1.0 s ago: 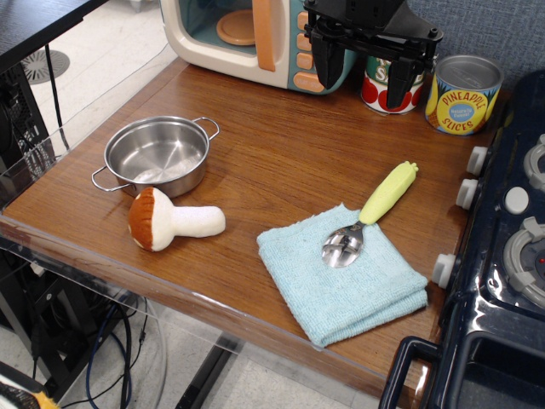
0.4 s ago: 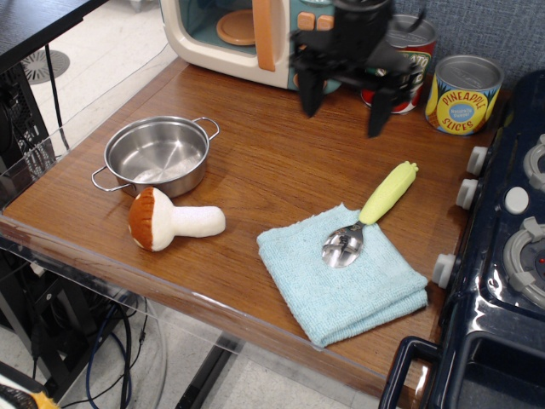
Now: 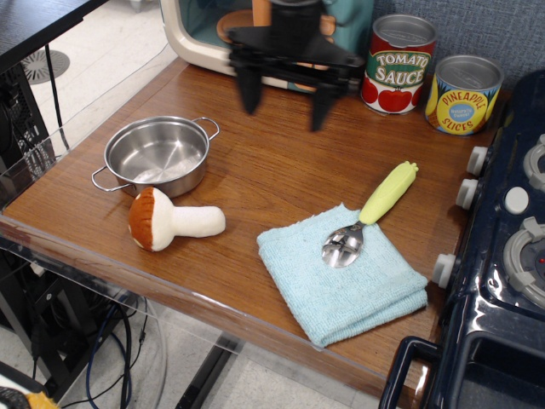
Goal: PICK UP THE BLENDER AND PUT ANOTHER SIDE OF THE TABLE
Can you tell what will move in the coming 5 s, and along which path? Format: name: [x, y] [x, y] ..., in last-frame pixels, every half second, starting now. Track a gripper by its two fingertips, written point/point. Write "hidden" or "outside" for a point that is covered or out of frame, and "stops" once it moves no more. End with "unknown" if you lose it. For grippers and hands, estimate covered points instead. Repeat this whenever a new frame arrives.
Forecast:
plush mushroom with brown cap: [173, 220] [173, 220] [173, 220] [173, 218] [175, 219] [194, 203] [211, 130] [189, 74] [177, 72] [187, 79] [185, 84]
black robot gripper: [250, 114]/[315, 131] [158, 167]/[224, 182] [118, 216]/[183, 230] [130, 218]/[179, 232] [139, 218]/[177, 230] [153, 203]/[195, 213] [169, 135]/[210, 139] [150, 83]/[189, 84] [143, 79]/[177, 80] [155, 85]/[188, 86] [150, 90]/[189, 92]

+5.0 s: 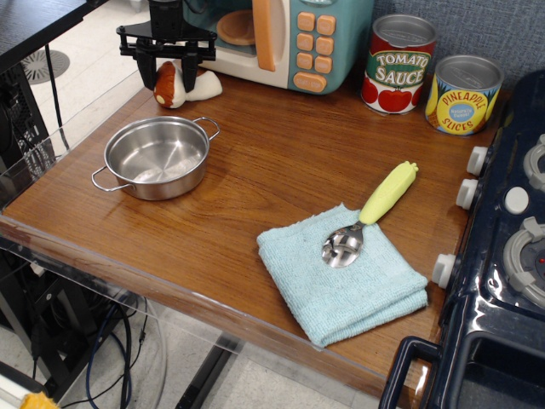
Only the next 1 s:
black robot gripper: [150, 90]/[189, 92] [143, 90]/[192, 93] [137, 62]/[192, 62]

